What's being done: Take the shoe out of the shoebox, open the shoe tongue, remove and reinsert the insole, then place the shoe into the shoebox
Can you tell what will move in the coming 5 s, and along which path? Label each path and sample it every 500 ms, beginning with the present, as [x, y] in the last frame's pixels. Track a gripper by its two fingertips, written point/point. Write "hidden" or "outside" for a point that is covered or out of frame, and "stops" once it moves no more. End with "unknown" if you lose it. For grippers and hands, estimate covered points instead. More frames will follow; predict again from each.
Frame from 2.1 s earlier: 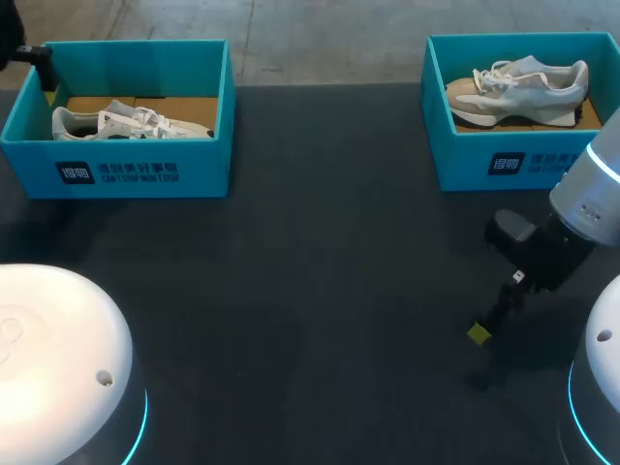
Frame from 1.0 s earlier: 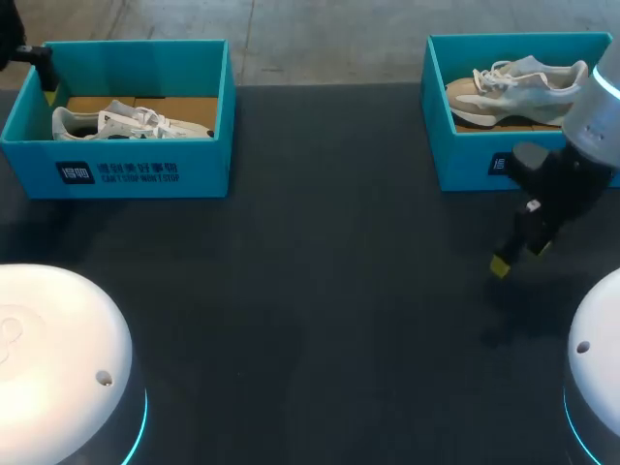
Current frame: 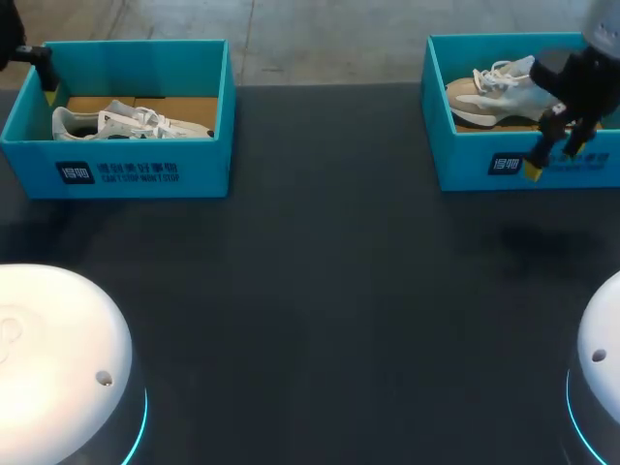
robot's right gripper: [531, 177]/[564, 157] [531, 172]/[561, 152] [554, 154]/[596, 134] [569, 109]/[615, 94] [572, 93]/[617, 79] [574, 80]/outside [568, 72]/[614, 57] [561, 69]/[607, 56] [557, 71]/[602, 59] [563, 76]/[607, 65] [570, 78]/[600, 71]

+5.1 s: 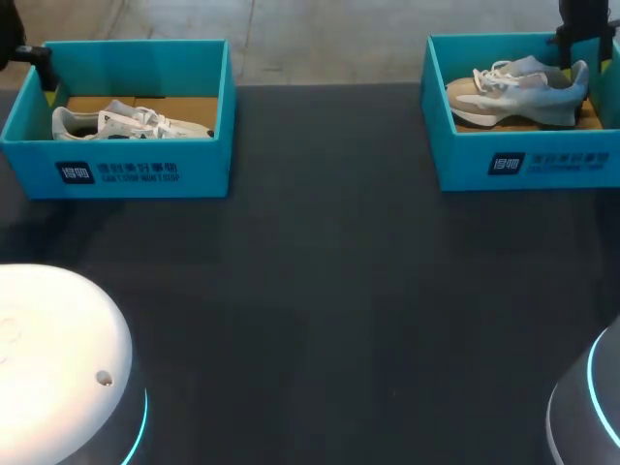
beige and white sneaker: [521, 95] [521, 95] [521, 95] [521, 95] [521, 95] [520, 95] [522, 88] [528, 70] [536, 44] [537, 16] [511, 6]
robot's right gripper: [572, 78]/[598, 72] [570, 85]/[596, 80] [566, 95]/[594, 90] [564, 101]/[593, 98] [569, 103]/[587, 101] [575, 103]/[585, 101] [579, 92]/[588, 91] [590, 77]/[599, 76] [606, 47]/[615, 46] [613, 19]/outside [592, 8]/[602, 7]

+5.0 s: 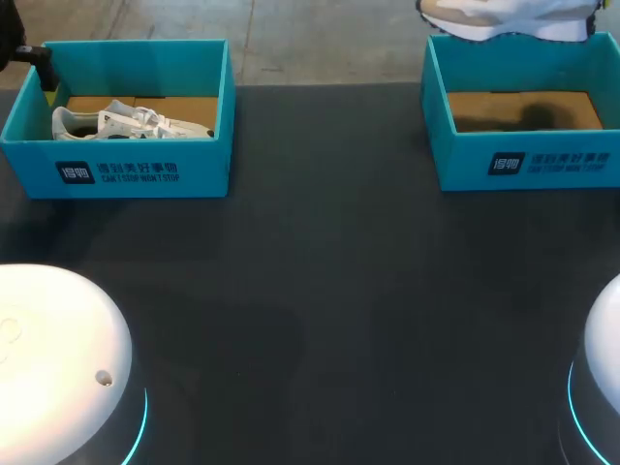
beige and white sneaker: [511, 6] [483, 16] [449, 54] [436, 73] [406, 108] [363, 174] [336, 221] [318, 257] [313, 266] [308, 284] [305, 302]
robot's right gripper: [592, 8]/[602, 7] [570, 25]/[580, 25] [534, 69]/[545, 69] [525, 80]/[536, 79] [498, 111]/[509, 110] [458, 174]/[469, 174] [428, 226]/[439, 227] [407, 257]/[417, 257] [405, 259]/[415, 260] [390, 287]/[400, 288] [392, 302]/[402, 303]

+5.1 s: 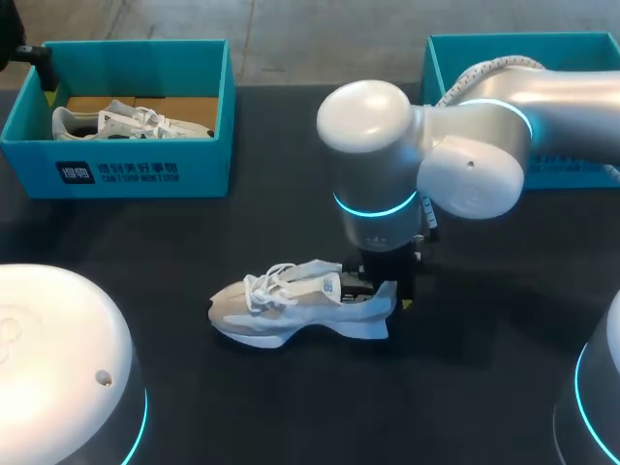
robot's right gripper: [392, 304]/[402, 305] [391, 312]/[401, 312] [387, 310]/[402, 310] [363, 301]/[415, 304] [359, 280]/[415, 280] [384, 271]/[438, 255] [394, 274]/[437, 245] [407, 274]/[445, 249] [429, 279]/[449, 241] [434, 286]/[454, 247] [438, 300]/[443, 254]

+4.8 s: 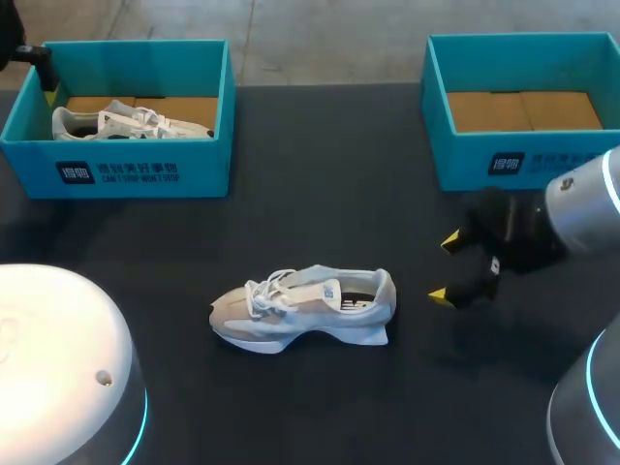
robot's right gripper: [436, 297]/[446, 252] [425, 306]/[427, 260] [413, 315]/[416, 269] [395, 328]/[398, 282] [392, 330]/[394, 284] [400, 327]/[402, 283] [411, 328]/[411, 284] [400, 329]/[401, 286] [386, 330]/[388, 287] [374, 330]/[377, 287] [365, 329]/[368, 287]

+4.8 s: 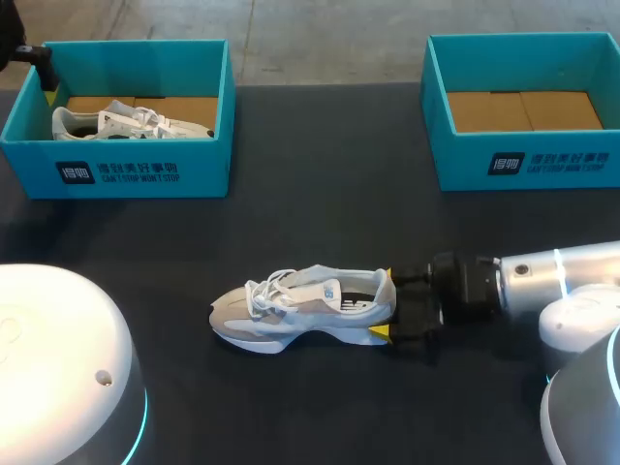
robot's left gripper: [48, 101]/outside [48, 101]/outside [48, 101]/outside [48, 101]/outside [48, 101]/outside [48, 101]/outside [55, 99]/[5, 95] [80, 110]/[22, 117] [109, 135]/[56, 154] [110, 132]/[67, 153] [126, 167]/[108, 196]
robot's right gripper: [369, 330]/[372, 287] [359, 331]/[361, 288] [354, 334]/[355, 291] [351, 332]/[352, 290] stops

